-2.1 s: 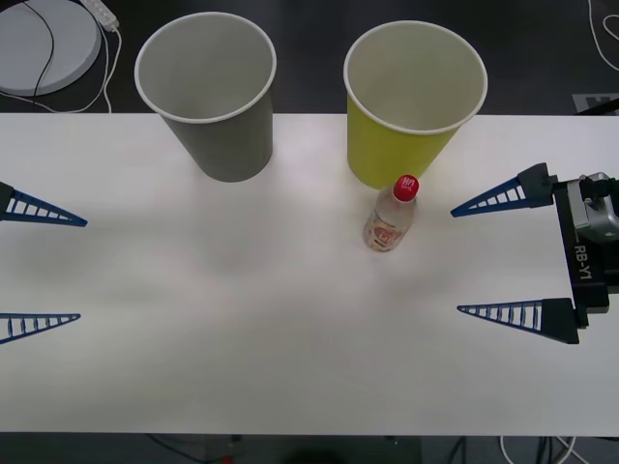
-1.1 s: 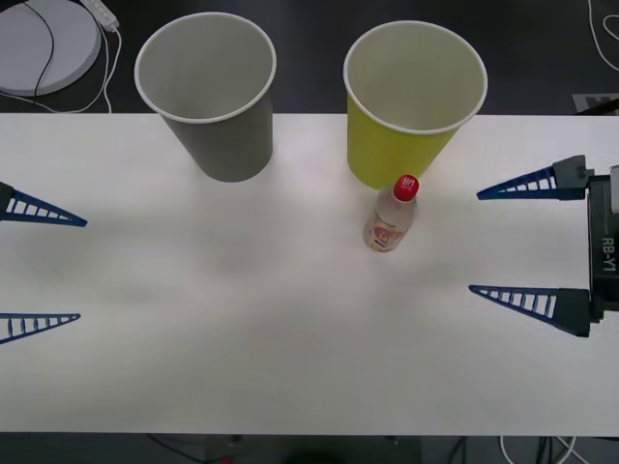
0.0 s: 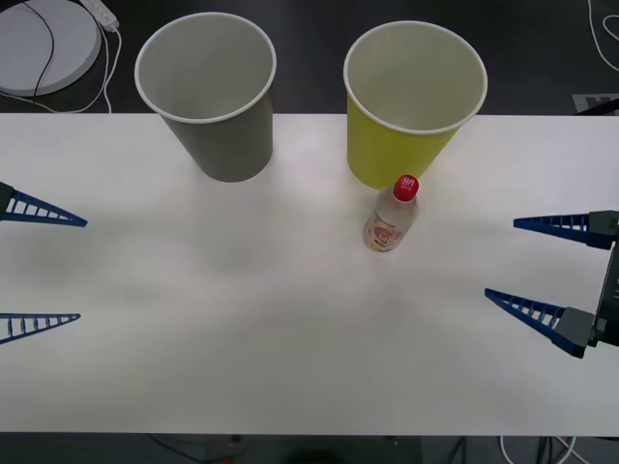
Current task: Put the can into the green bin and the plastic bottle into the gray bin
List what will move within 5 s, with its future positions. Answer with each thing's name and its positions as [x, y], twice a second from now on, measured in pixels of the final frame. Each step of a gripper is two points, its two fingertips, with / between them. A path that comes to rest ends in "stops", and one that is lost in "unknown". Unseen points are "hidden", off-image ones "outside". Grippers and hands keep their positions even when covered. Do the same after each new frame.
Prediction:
clear plastic bottle with red cap: [391, 217] [391, 217] [391, 217] [391, 217] [391, 217] [391, 217] [391, 217] [391, 217] [391, 217] [393, 217] [407, 219]
robot's right gripper: [489, 292]/[515, 226] [481, 288]/[515, 234] [449, 277]/[488, 230] [425, 262]/[468, 220] [399, 250]/[443, 213] [389, 239]/[432, 202] [373, 230]/[415, 193] [363, 229]/[404, 191] [365, 221]/[393, 196] [373, 213]/[383, 204] [387, 213]/[397, 205]

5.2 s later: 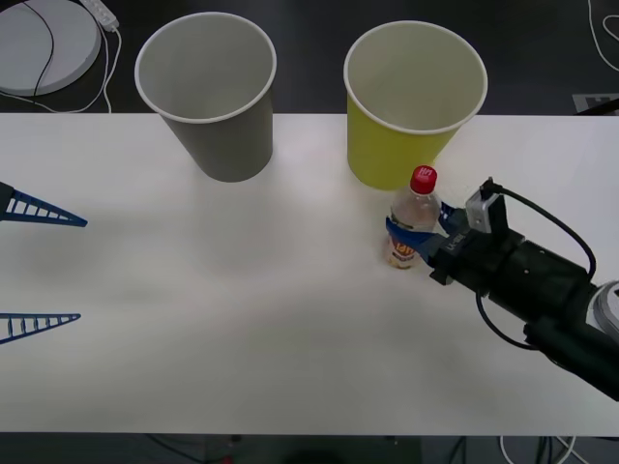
clear plastic bottle with red cap: [413, 219] [425, 219] [429, 222] [427, 204] [424, 186] [422, 166] [403, 111] [391, 76] [361, 53] [320, 31] [289, 14]
robot's right gripper: [392, 215]/[402, 206] [405, 213]/[414, 203] [407, 218]/[416, 208] [408, 216]/[416, 205] [399, 196]/[408, 185] [390, 168]/[399, 154] [374, 114]/[383, 101] [360, 74]/[368, 60] [329, 60]/[337, 45] [292, 32]/[302, 17] [264, 18]/[275, 5]

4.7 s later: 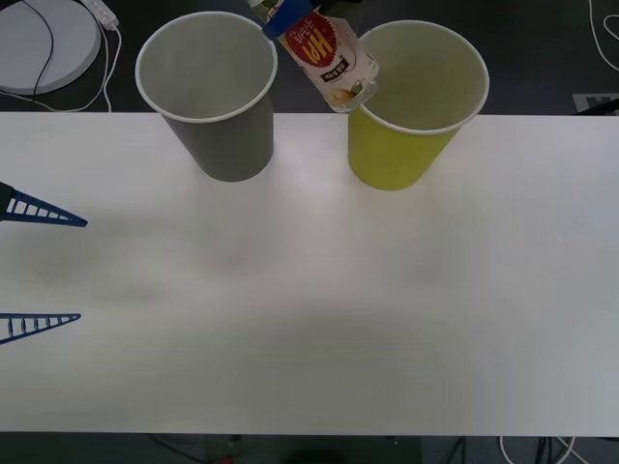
clear plastic bottle with red cap: [301, 21] [280, 8] [258, 2] [224, 1] [197, 1] [180, 2] [174, 4] [184, 30] [214, 103] [231, 113] [233, 115]
robot's right gripper: [274, 21]/[284, 7] [257, 10]/outside [241, 3]/outside [207, 0]/outside outside outside outside [139, 7]/outside [135, 10]/outside [147, 6]/outside [187, 15]/outside

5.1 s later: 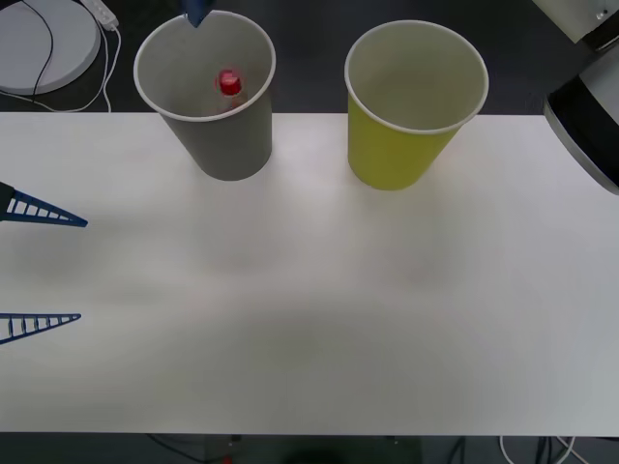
robot's right gripper: [195, 20]/outside [219, 35]/outside [248, 67]/[283, 3] [283, 118]/[305, 46] [326, 182]/[334, 98] [373, 243]/[363, 151] [416, 289]/[398, 193] [454, 294]/[442, 200] [480, 287]/[476, 198] [531, 317]/[513, 225] [545, 326]/[525, 233]

